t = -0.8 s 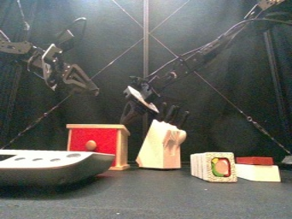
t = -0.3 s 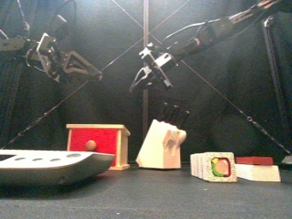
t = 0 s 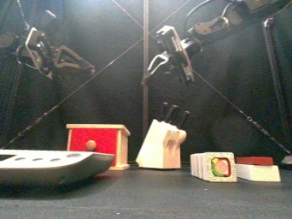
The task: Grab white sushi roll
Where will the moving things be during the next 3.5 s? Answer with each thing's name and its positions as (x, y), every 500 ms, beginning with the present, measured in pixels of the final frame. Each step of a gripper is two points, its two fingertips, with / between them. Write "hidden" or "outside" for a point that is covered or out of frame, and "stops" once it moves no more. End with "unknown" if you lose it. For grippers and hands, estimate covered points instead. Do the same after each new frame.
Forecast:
left gripper: (94, 69)/(93, 73) (83, 63)/(82, 65) (81, 65)/(80, 68) (80, 68)/(79, 70) (79, 70)/(79, 72) stops
right gripper: (142, 83)/(145, 84) (178, 77)/(181, 78) (203, 101)/(207, 102) (201, 118)/(215, 124) (201, 139)/(222, 146) (198, 154)/(224, 160) (193, 159)/(221, 164) (193, 165)/(219, 170)

